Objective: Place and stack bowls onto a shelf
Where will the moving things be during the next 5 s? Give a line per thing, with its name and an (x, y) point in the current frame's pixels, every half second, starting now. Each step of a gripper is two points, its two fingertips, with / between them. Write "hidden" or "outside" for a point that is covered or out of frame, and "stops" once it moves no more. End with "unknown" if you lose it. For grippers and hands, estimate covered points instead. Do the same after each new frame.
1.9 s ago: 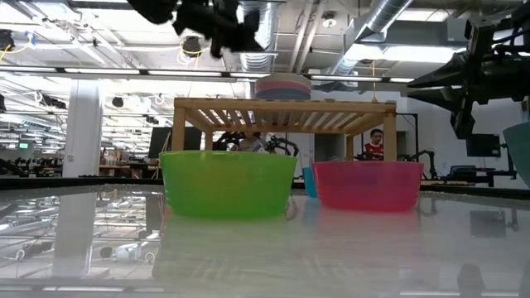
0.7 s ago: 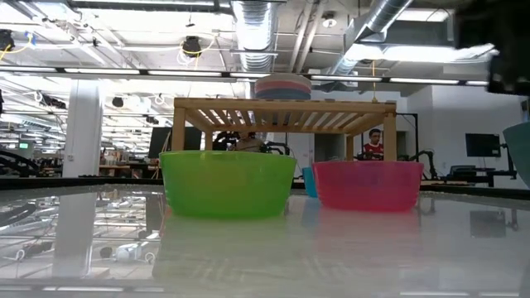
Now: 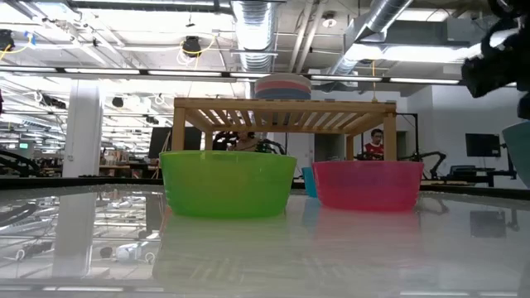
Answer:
dark teal bowl: (522, 154) (517, 156) (434, 53) (345, 13) (294, 21) (289, 25) (291, 25) (285, 20) (287, 10) (280, 9) (269, 15)
robot's left gripper: outside outside outside outside outside outside/(228, 6) (243, 20)/(237, 24) (238, 28)/(237, 28) (252, 19)/(251, 19) (257, 32)/(257, 32) (258, 16)/(258, 16)
robot's right gripper: outside outside (484, 106)/(485, 107) (348, 52)/(349, 53) (301, 72)/(301, 72) (302, 74)/(302, 75) (304, 71)/(304, 71) (293, 58)/(298, 70) (298, 13)/(307, 37) outside outside

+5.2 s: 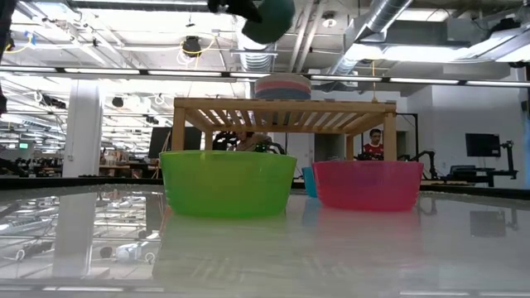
dark teal bowl: (268, 18) (273, 45) (277, 67) (276, 69) (282, 74) stops
robot's left gripper: (262, 23)/(262, 23) (278, 50)/(278, 50) (268, 72)/(268, 72) (267, 73)/(267, 73) (272, 69)/(269, 72) (266, 24)/(265, 28) outside outside (180, 101)/(164, 97) (181, 181)/(166, 182) (222, 132)/(215, 134)
robot's right gripper: outside outside outside outside outside outside outside/(369, 9) (447, 49)/(450, 70) (464, 57)/(468, 77) (468, 55)/(470, 76) (459, 56)/(462, 76)

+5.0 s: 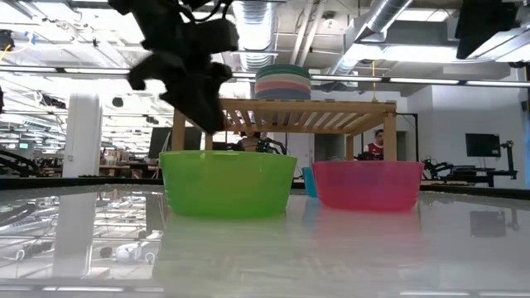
pink plastic bowl: (368, 185) (368, 185) (368, 185) (368, 185) (368, 185) (368, 185) (368, 185) (368, 185) (368, 185) (379, 185) (379, 185)
green plastic bowl: (228, 184) (228, 184) (228, 184) (228, 184) (228, 184) (228, 184) (228, 184) (228, 184) (228, 184) (167, 181) (171, 182)
robot's left gripper: (222, 132)/(215, 134) (230, 140)/(226, 144) (237, 120)/(230, 122) (234, 135)/(230, 139) (233, 97)/(232, 99) (232, 116)/(225, 116) (242, 150)/(236, 153) (204, 76)/(198, 78) outside outside outside
robot's right gripper: (459, 56)/(462, 76) (455, 55)/(460, 75) (455, 55)/(460, 75) (454, 55)/(458, 75) (454, 60)/(458, 79) (451, 60)/(455, 79) (453, 59)/(457, 79) (311, 104)/(312, 105) (245, 164)/(245, 164) (236, 163)/(236, 163) (224, 151)/(224, 151)

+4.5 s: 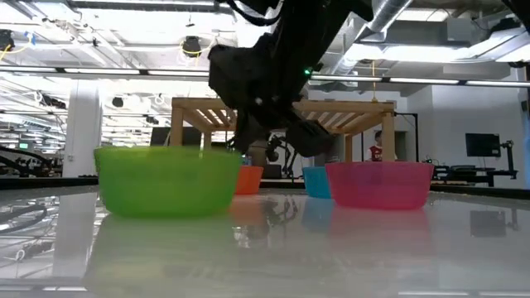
orange plastic bowl: (233, 180) (233, 180) (233, 180) (235, 180) (235, 180) (236, 180) (237, 180) (237, 181) (236, 182) (235, 171) (234, 153)
robot's left gripper: outside outside outside outside outside outside outside outside (169, 9)/outside (205, 120)/(182, 117) (203, 192)/(179, 195)
robot's right gripper: (236, 163)/(236, 163) (224, 151)/(224, 151) (228, 181)/(228, 181) (222, 160)/(222, 160) (233, 161)/(233, 161) (230, 174)/(230, 173) (231, 177)/(231, 176) (242, 71)/(240, 68) outside outside outside

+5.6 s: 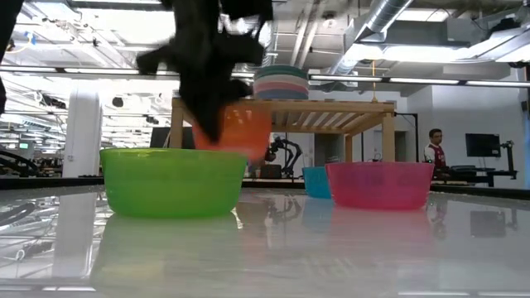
orange plastic bowl: (232, 131) (252, 112) (272, 93) (282, 85) stops
robot's left gripper: (214, 140)/(214, 140) (288, 31)/(288, 31) (286, 80)/(286, 80) (285, 97)/(285, 97) (290, 86)/(289, 86) (299, 43)/(299, 46) outside (353, 57)/(336, 54) (378, 121)/(359, 121) (392, 146)/(377, 147) (378, 180)/(369, 183)

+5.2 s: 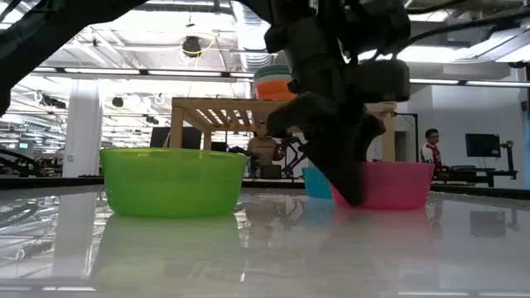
pink plastic bowl: (379, 185) (376, 150) (359, 41) (305, 31) (284, 57) (282, 71) (281, 74) (281, 74) (281, 84) stops
robot's left gripper: (365, 197)/(359, 199) (371, 158)/(371, 157) (356, 36)/(356, 36) (300, 22)/(300, 22) (284, 64)/(284, 64) (282, 77)/(282, 77) (278, 78)/(278, 78) (280, 78)/(280, 78) (282, 77)/(280, 75) (294, 30)/(290, 27) (331, 40)/(324, 39)

